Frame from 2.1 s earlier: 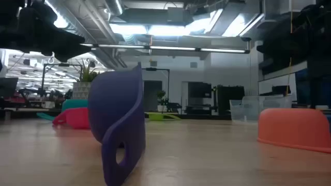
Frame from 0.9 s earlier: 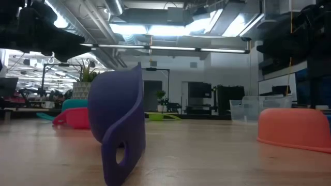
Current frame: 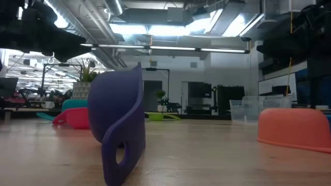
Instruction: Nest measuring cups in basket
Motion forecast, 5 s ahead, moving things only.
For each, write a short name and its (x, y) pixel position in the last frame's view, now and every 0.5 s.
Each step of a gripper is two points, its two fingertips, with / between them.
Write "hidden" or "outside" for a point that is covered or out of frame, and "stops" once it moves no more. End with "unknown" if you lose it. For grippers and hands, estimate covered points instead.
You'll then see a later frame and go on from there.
robot's left gripper: (91, 49)/(86, 42) (91, 50)/(87, 43) (90, 23)/(86, 10) (96, 26)/(97, 15) (93, 39)/(95, 33) (73, 68)/(72, 66) (59, 83)/(52, 84) (52, 95)/(43, 98) (47, 103)/(38, 106) (58, 108)/(50, 109) (56, 110)/(47, 111)

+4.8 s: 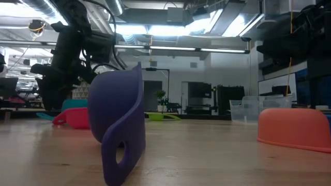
teal measuring cup: (69, 110) (69, 110) (69, 110) (69, 110) (85, 101) (116, 86) (161, 58) (180, 30) (183, 21) (184, 17) (185, 13)
robot's left gripper: (57, 109)/(48, 110) (48, 117)/(38, 119) (45, 120)/(34, 121) (43, 120)/(36, 121) (45, 119)/(39, 120) (81, 108)/(78, 107) (144, 82)/(145, 75) (174, 51)/(175, 40) (176, 47)/(176, 36) (178, 45)/(178, 33) (183, 40)/(182, 28)
robot's right gripper: (264, 48)/(258, 53) (264, 48)/(258, 53) (264, 48)/(258, 53) (264, 48)/(258, 53) (264, 48)/(258, 53) (264, 48)/(258, 53) (264, 44)/(258, 49) (270, 12)/(265, 15) (267, 3)/(264, 7) (243, 1)/(242, 4) (217, 8)/(217, 11)

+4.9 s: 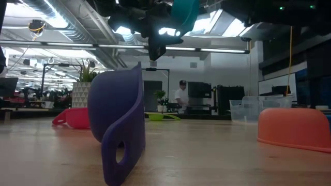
teal measuring cup: (185, 14) (185, 11) (185, 9) (185, 9) (185, 9) (184, 11) (184, 12) (184, 13) (185, 16) (202, 24) (212, 41)
robot's left gripper: (183, 40)/(182, 28) (183, 39)/(183, 27) (185, 35)/(184, 23) (185, 36)/(185, 24) (186, 38)/(185, 26) (183, 43)/(184, 31) (184, 47)/(185, 36) (184, 47)/(186, 35) (182, 55)/(186, 36) (177, 64)/(184, 49) (176, 65)/(182, 53)
robot's right gripper: (221, 7)/(221, 10) (202, 12)/(203, 15) (194, 11)/(193, 15) (192, 12)/(192, 13) (192, 13)/(192, 13) (187, 22)/(187, 22) (187, 20)/(187, 20) (187, 19)/(187, 20) (188, 25)/(188, 25) (204, 29)/(204, 29) (215, 40)/(215, 40)

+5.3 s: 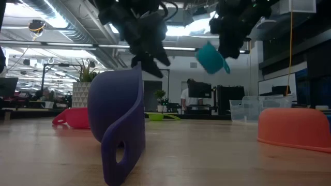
teal measuring cup: (212, 59) (208, 88) (207, 100) (206, 113) stops
robot's left gripper: (162, 77)/(168, 66) (145, 87)/(150, 81) (145, 87)/(150, 81) (145, 87)/(150, 81) (145, 87)/(150, 81) (145, 87)/(149, 81) (146, 86)/(148, 81) (136, 84)/(143, 72) (58, 53)/(65, 40) outside outside
robot's right gripper: (214, 66)/(214, 66) (208, 96)/(208, 96) (210, 109)/(210, 110) (210, 108)/(211, 111) (210, 109)/(211, 111) (210, 97)/(211, 100) (224, 66)/(223, 69) (235, 73)/(233, 75) (240, 86)/(238, 89) stops

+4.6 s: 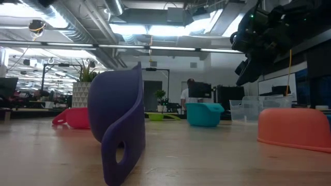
yellow measuring cup: hidden hidden hidden hidden hidden hidden hidden (85, 10) (132, 20) (187, 44) (204, 72)
robot's left gripper: outside outside outside outside outside outside outside outside (137, 43)/(138, 41) (188, 53)/(189, 52) (198, 84)/(199, 84)
robot's right gripper: (240, 86)/(237, 88) (240, 86)/(237, 89) (239, 86)/(237, 88) (239, 86)/(237, 88) (238, 85)/(236, 87) (238, 85)/(236, 87) (238, 85)/(236, 87) (238, 75)/(236, 77) (242, 57)/(239, 60) stops

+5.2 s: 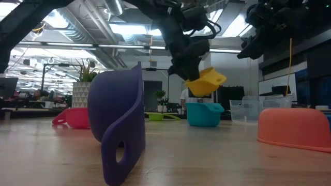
teal measuring cup: (204, 114) (202, 114) (201, 114) (200, 114) (200, 114) (200, 114) (200, 114) (200, 114) (200, 114) (199, 114) (196, 114)
yellow measuring cup: (205, 83) (202, 88) (198, 94) (197, 106) (197, 109) stops
robot's left gripper: (198, 89)/(199, 88) (197, 90)/(198, 90) (192, 97)/(193, 97) (191, 97)/(193, 97) (192, 89)/(195, 89) (172, 80)/(174, 79) (170, 89)/(172, 88) (172, 109)/(175, 109) (188, 108)/(191, 107) (194, 105)/(198, 104) (192, 97)/(196, 95)
robot's right gripper: (241, 59)/(238, 61) (241, 59)/(239, 61) (241, 59)/(239, 61) (241, 59)/(239, 61) (241, 59)/(239, 61) (248, 55)/(243, 58) (252, 75)/(246, 78) (245, 98)/(240, 100) (228, 114)/(224, 115) (216, 109)/(214, 111) (220, 109)/(217, 112)

